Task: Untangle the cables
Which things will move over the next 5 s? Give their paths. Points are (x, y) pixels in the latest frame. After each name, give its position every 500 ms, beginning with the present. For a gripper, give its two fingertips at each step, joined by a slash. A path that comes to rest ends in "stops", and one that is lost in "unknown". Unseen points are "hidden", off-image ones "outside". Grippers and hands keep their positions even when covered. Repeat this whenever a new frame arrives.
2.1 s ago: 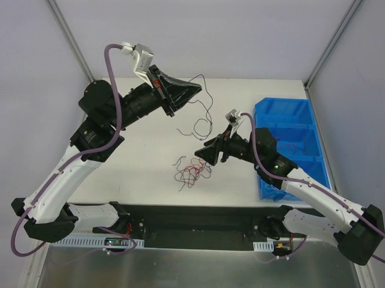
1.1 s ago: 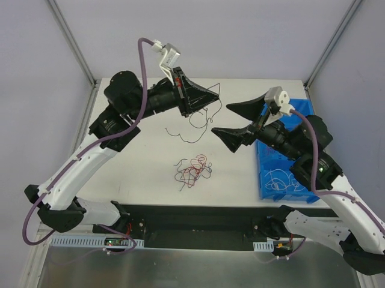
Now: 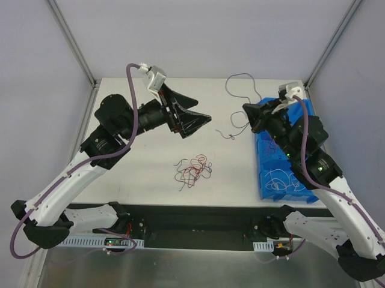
long black cable: (239, 108) (296, 111) (291, 145) (290, 148) stops
short black cable: (190, 168) (190, 168) (190, 168) (190, 168) (190, 168) (187, 164) (180, 154) (168, 138) (174, 124) (169, 137) (197, 149)
curly black cable: (192, 175) (192, 175) (192, 175) (192, 175) (192, 175) (191, 174) (187, 173) (170, 167) (163, 186) stops
red cable: (194, 170) (194, 170) (194, 170) (194, 170) (194, 170) (193, 170) (190, 169) (170, 166) (165, 175) stops
robot's left gripper: (199, 101)/(211, 116) (170, 122)/(187, 137) (172, 144)/(190, 155) (174, 149)/(193, 155) (179, 155)/(195, 159) (187, 161)/(188, 162) (176, 135)/(177, 136) (167, 111)/(167, 111) (169, 102)/(169, 102) (176, 108)/(177, 109) (198, 127)/(199, 127)
robot's right gripper: (245, 104)/(245, 104) (298, 115)/(298, 115) (292, 142)/(292, 142) (285, 143)/(290, 148) (268, 135)/(281, 140) (227, 144)/(240, 143) (196, 159)/(204, 157) (185, 163)/(195, 161) (159, 151)/(169, 148) (205, 144)/(217, 140) (212, 153)/(222, 144)

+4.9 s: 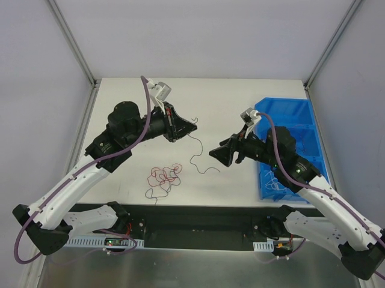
long black cable: (290, 148) (290, 148) (290, 148) (290, 148) (290, 148) (294, 141) (302, 125) (304, 100) (292, 108) (285, 114) (283, 119)
short black cable: (199, 149) (186, 148) (179, 159) stops
robot's left gripper: (197, 125)/(197, 126) (182, 119)/(182, 120) (167, 147)/(167, 146) (159, 151)/(171, 148) (153, 151)/(169, 149) (152, 151)/(168, 150) (152, 153)/(169, 151) (151, 152)/(167, 151) (149, 151)/(164, 150) (145, 148)/(161, 148) (144, 145)/(161, 145)
robot's right gripper: (210, 152)/(220, 143) (238, 141)/(256, 140) (280, 135)/(297, 137) (283, 147)/(293, 148) (285, 144)/(286, 144) (297, 127)/(297, 127) (320, 106)/(320, 106) (332, 72)/(332, 72) (314, 83)/(314, 83) (298, 101)/(298, 101) (283, 112)/(284, 113)

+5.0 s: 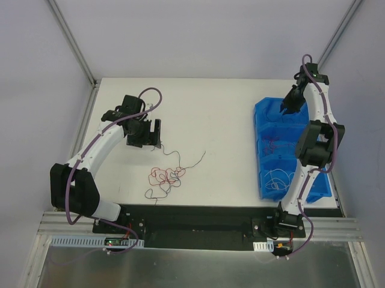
short black cable: (180, 158) (180, 158) (180, 158) (180, 158) (188, 146) (187, 147) (207, 131) (256, 99) (284, 106) (277, 97) (284, 111)
robot's left gripper: (143, 146)/(161, 146) (143, 150)/(160, 150) (152, 150)/(166, 148) (168, 146)/(169, 146) (180, 127)/(180, 127) (182, 129)/(182, 129) (176, 125)/(182, 122) (165, 129)/(174, 128) stops
robot's right gripper: (282, 112)/(284, 114) (280, 105)/(292, 111) (204, 125)/(216, 125) (205, 137)/(217, 137) (197, 149)/(207, 147) (185, 147)/(190, 145) (206, 126)/(206, 126) (264, 96)/(264, 96) (290, 98)/(290, 98) (285, 91)/(285, 91) (295, 106)/(295, 106)

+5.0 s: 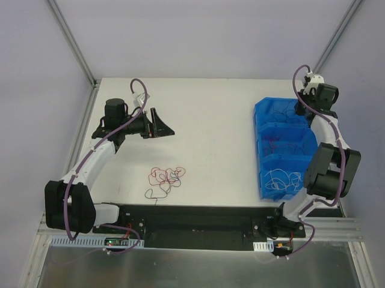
curly black cable: (162, 187) (162, 187) (162, 187) (162, 187) (162, 187) (162, 187) (166, 166) (177, 159) (180, 151) (182, 150) (189, 153)
red cable: (166, 176) (166, 176) (166, 176) (166, 176) (166, 176) (167, 176) (174, 155) (179, 149) (183, 143) (185, 141) (174, 138)
robot's left gripper: (166, 132)/(174, 131) (164, 131)/(172, 129) (162, 132)/(171, 130) (156, 165)/(168, 161) (149, 176)/(159, 172) (160, 173)/(161, 173) (171, 147)/(171, 147) (179, 131)/(179, 131) (181, 126)/(181, 126) (182, 121)/(182, 121) (183, 122)/(183, 122)
robot's right gripper: (296, 106)/(296, 106) (293, 104)/(301, 103) (269, 109)/(287, 117) (204, 164)/(221, 161) (194, 165)/(210, 160) (188, 171)/(204, 164) (182, 168)/(196, 161) (181, 156)/(192, 149) (178, 157)/(186, 153) (181, 155)/(188, 152) (187, 147)/(187, 147)

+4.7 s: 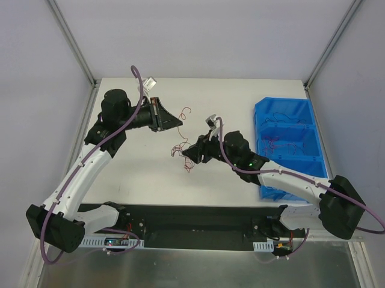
curly black cable: (182, 152) (195, 155) (208, 158) (228, 144) (261, 119) (283, 109) (283, 113) (274, 117) stops
red cable: (184, 141) (166, 136) (148, 130) (161, 141) (178, 151) (180, 155) (180, 156) (184, 154) (179, 156) (178, 158) (178, 159)
robot's left gripper: (183, 121)/(183, 121) (176, 116)/(176, 117) (143, 98)/(144, 99) (167, 122)/(168, 122) (176, 133)/(177, 133) (186, 147)/(187, 147) (187, 145)/(187, 145) (197, 141)/(197, 141) (173, 136)/(174, 136) (166, 152)/(167, 151) (154, 148)/(167, 143)
robot's right gripper: (183, 151)/(189, 148) (201, 142)/(201, 142) (222, 160)/(222, 160) (230, 140)/(230, 140) (270, 106)/(270, 106) (295, 97)/(295, 97) (294, 99)/(294, 99) (287, 114)/(294, 118) (216, 140)/(225, 139) (185, 163)/(196, 160) (174, 151)/(188, 146)

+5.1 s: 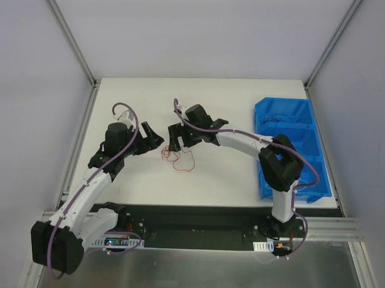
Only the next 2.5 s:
red cable: (178, 158) (178, 158) (184, 161) (213, 141) (266, 128) (271, 146)
robot's left gripper: (148, 143)/(163, 139) (135, 141)/(152, 138) (135, 144)/(151, 141) (135, 144)/(151, 141) (138, 145)/(155, 142) (140, 145)/(156, 143)
robot's right gripper: (170, 150)/(184, 144) (159, 160)/(171, 149) (175, 159)/(175, 159) (213, 129)/(213, 129) (274, 129)/(274, 129) (286, 144)/(286, 144)

